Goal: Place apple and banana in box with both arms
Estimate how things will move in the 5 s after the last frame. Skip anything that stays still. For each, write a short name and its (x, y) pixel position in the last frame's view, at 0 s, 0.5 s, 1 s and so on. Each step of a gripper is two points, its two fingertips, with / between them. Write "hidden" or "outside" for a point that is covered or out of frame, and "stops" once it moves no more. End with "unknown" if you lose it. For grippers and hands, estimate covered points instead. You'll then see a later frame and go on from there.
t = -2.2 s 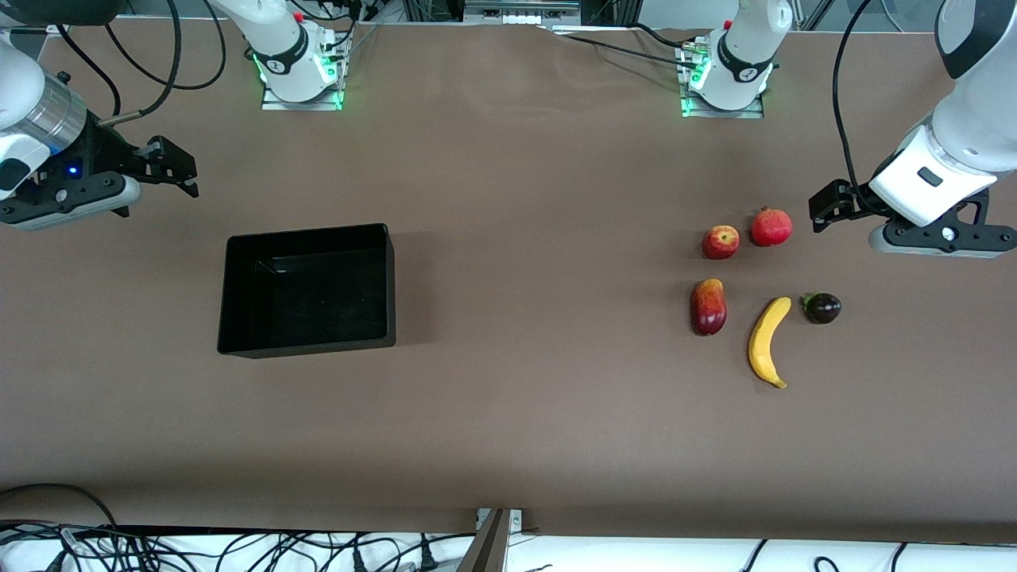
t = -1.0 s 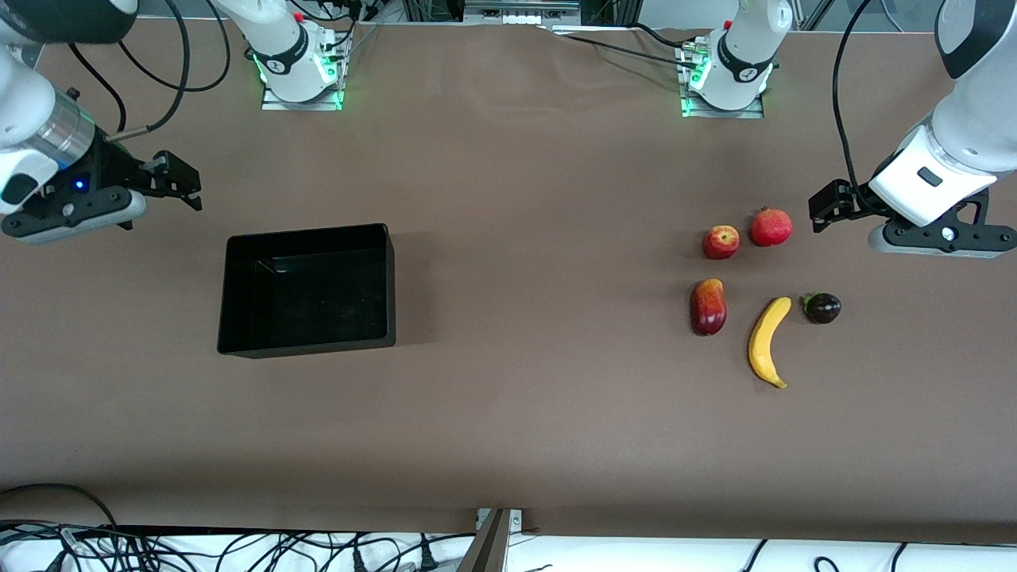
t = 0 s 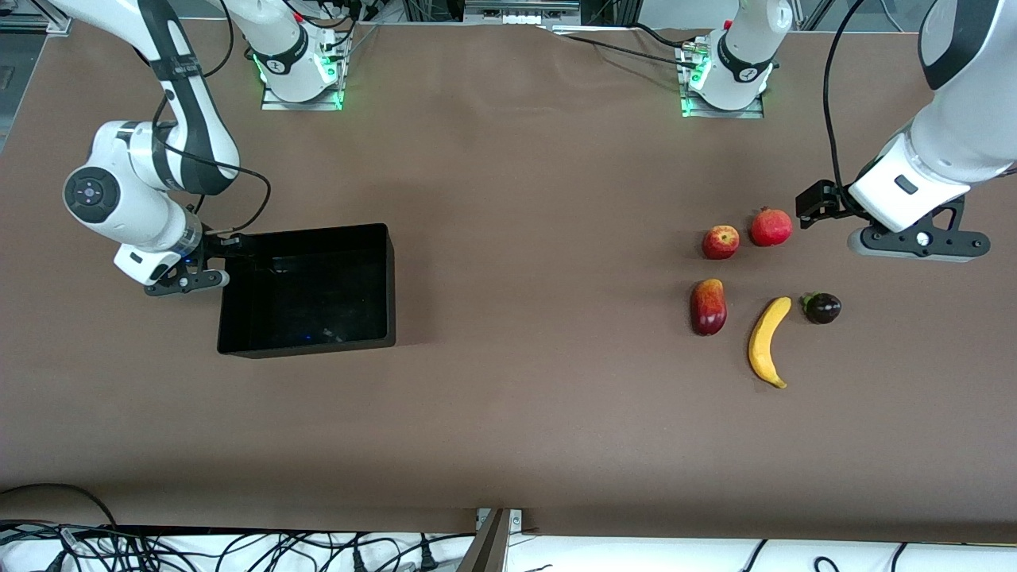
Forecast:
black box: (307, 291) (307, 291) (318, 293) (386, 293) (468, 293) (526, 295) (584, 297) (604, 292) stops
robot's left gripper: (805, 223)/(870, 227) (799, 226)/(863, 230) (799, 225)/(862, 230) (799, 225)/(862, 230) (797, 225)/(861, 230) (797, 225)/(860, 230) (797, 225)/(860, 230) (797, 225)/(860, 230) (793, 229)/(855, 234) (774, 245)/(831, 251) (755, 257)/(806, 269)
robot's right gripper: (206, 265)/(250, 257) (208, 268)/(243, 263) (230, 274)/(232, 274) (287, 280)/(289, 279) (443, 254)/(445, 254) (515, 255)/(517, 255) (517, 258)/(519, 258) (525, 253)/(527, 253) (528, 256)/(540, 256) (464, 263)/(511, 261) (297, 222)/(354, 216)

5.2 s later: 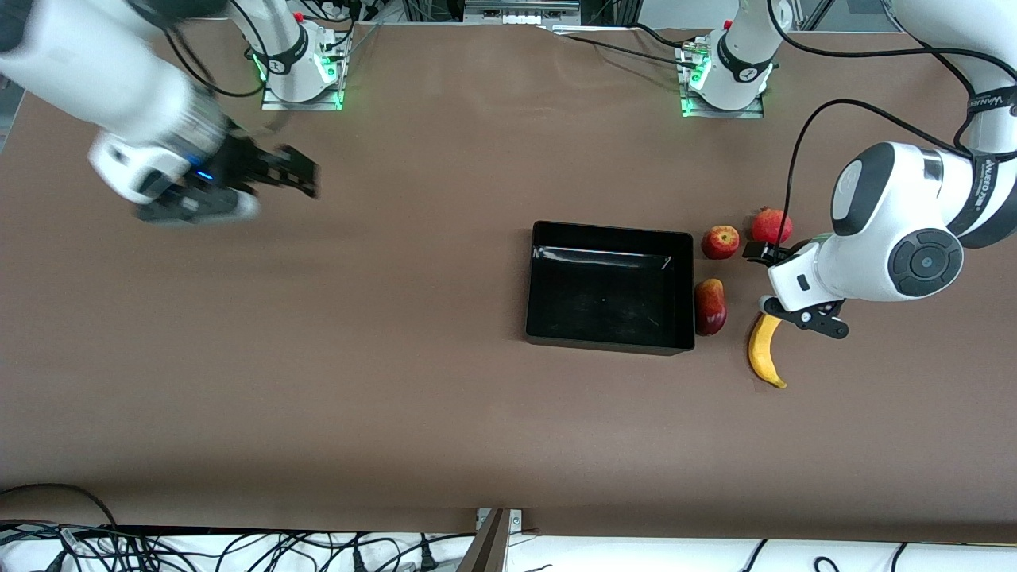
red apple: (721, 241) (721, 241) (721, 241) hidden hidden hidden hidden hidden (640, 267) stops
robot's left gripper: (752, 257)/(800, 274) (733, 251)/(776, 269) (712, 233)/(750, 251) (702, 238)/(732, 253) (722, 247)/(749, 261) (685, 246)/(717, 255) (629, 261)/(658, 267) (624, 266)/(658, 272) (673, 270)/(722, 277) (747, 306)/(791, 321) (747, 321)/(786, 337)
robot's right gripper: (257, 199)/(314, 193) (163, 161)/(223, 153) (146, 170)/(209, 162) (136, 173)/(200, 165) (143, 184)/(206, 177) (139, 191)/(202, 185) stops

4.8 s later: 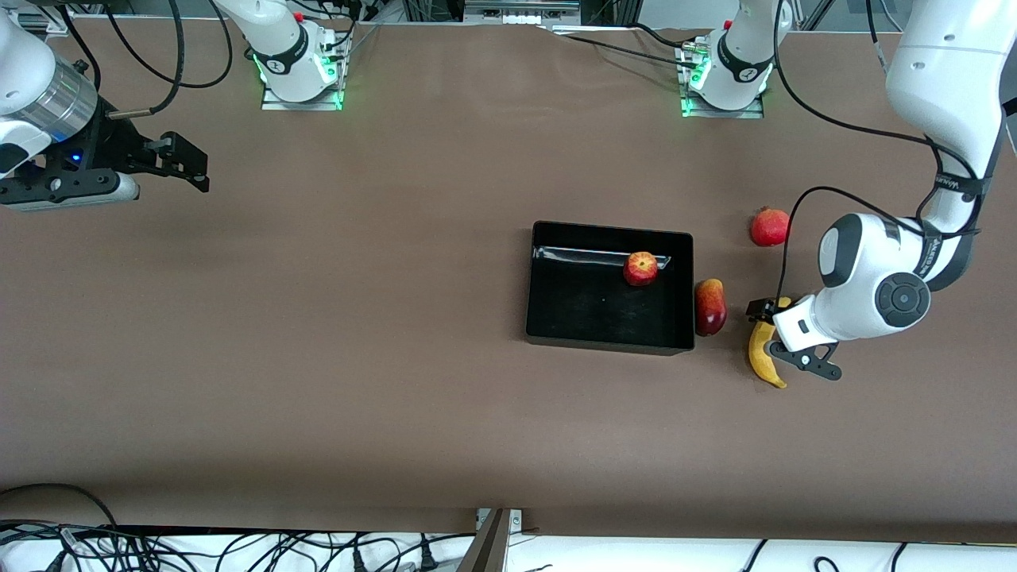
yellow banana: (766, 340) (765, 339) (774, 338) (754, 327) (697, 305) (638, 285) (605, 283) (597, 282) (586, 296) (573, 293) (566, 291)
robot's left gripper: (753, 318)/(794, 335) (748, 322)/(770, 332) (763, 329)/(778, 336) (747, 309)/(764, 317) (679, 281)/(696, 288) (622, 268)/(638, 272) (587, 264)/(603, 268) (580, 264)/(595, 267) (567, 279)/(581, 283) (559, 277)/(588, 282) (624, 290)/(676, 292)

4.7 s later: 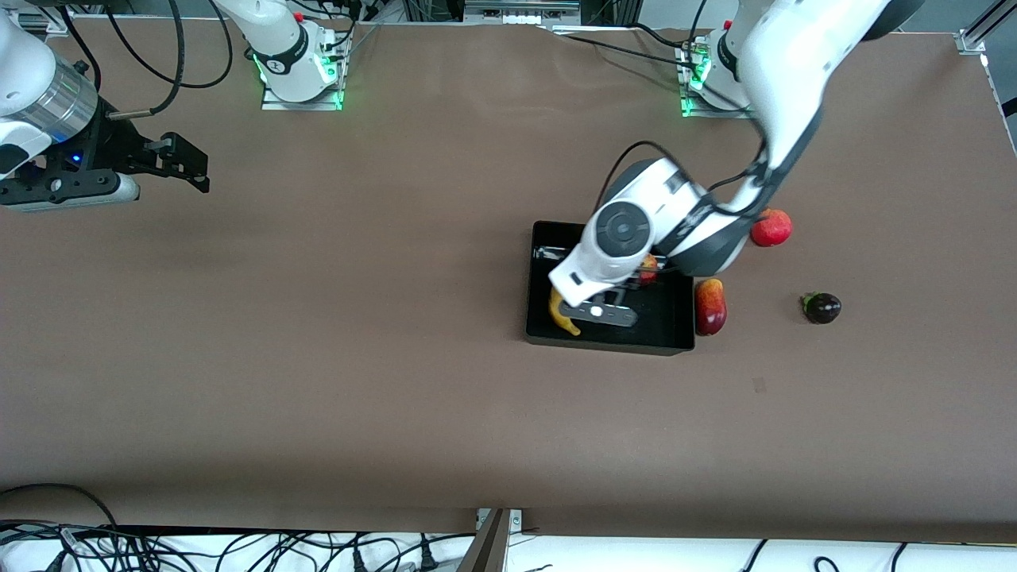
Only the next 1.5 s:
robot's left gripper: (571, 279)/(614, 285) (656, 287)/(711, 288) (761, 248)/(827, 256) (883, 176)/(951, 176)

